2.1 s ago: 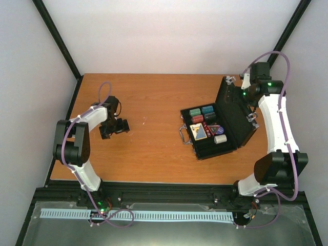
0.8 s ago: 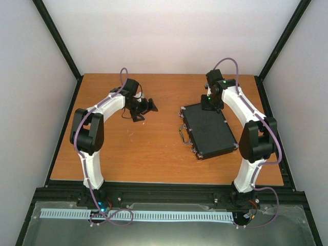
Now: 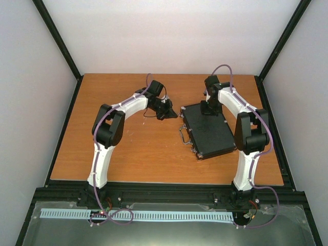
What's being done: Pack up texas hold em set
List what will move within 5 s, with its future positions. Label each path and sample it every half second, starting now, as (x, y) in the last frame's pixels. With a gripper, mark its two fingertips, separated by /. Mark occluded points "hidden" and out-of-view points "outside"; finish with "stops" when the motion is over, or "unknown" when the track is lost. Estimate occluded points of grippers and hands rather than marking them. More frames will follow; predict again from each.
robot's left gripper: (177, 116)/(177, 116) (177, 116)/(179, 113) (178, 116)/(181, 113) (178, 118)/(179, 117) (178, 118)/(178, 118) (177, 120)/(179, 119) (178, 122)/(180, 120) (179, 121)/(182, 118) (178, 120)/(186, 113) (179, 114)/(179, 114) (183, 111)/(183, 111)

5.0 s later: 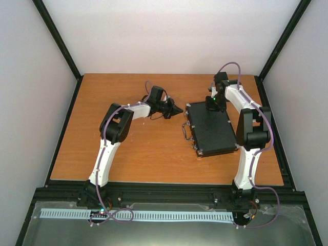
black poker set case: (212, 129) (212, 129) (212, 129) (211, 128) (208, 128) (206, 129) stops
robot's left gripper: (183, 111)/(183, 111) (182, 115)/(182, 115) (184, 117)/(184, 117) (185, 117)/(185, 117) (184, 113)/(184, 113) (183, 111)/(183, 111) (177, 122)/(183, 116) (168, 128)/(178, 120) (170, 136)/(170, 136) (181, 143)/(181, 143) (179, 149)/(179, 149)
robot's right gripper: (209, 111)/(209, 111) (213, 107)/(213, 107) (227, 105)/(227, 105) (225, 112)/(226, 112) (223, 114)/(223, 114) (219, 117)/(219, 117) (222, 107)/(222, 107) (204, 114)/(205, 114) (202, 126)/(203, 126) stops

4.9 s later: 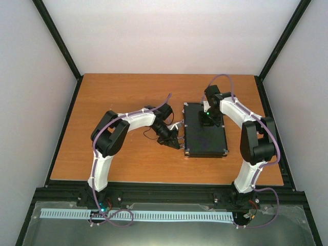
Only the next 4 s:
black poker set case: (204, 130) (204, 130) (204, 130) (204, 130) (203, 130) (201, 130) (199, 129) (197, 128) (193, 127)
robot's left gripper: (179, 149)/(179, 149) (180, 150)/(180, 150) (174, 154)/(174, 154) (177, 150)/(177, 150) (180, 146)/(180, 146) (179, 147)/(179, 147) (178, 144)/(178, 144) (163, 137)/(178, 136) (149, 108)/(165, 109)
robot's right gripper: (202, 126)/(203, 126) (202, 126)/(203, 126) (212, 125)/(212, 125) (233, 133)/(233, 133) (227, 141)/(228, 142) (223, 143)/(223, 143) (220, 141)/(221, 141) (218, 127)/(229, 130) (217, 103)/(236, 107)

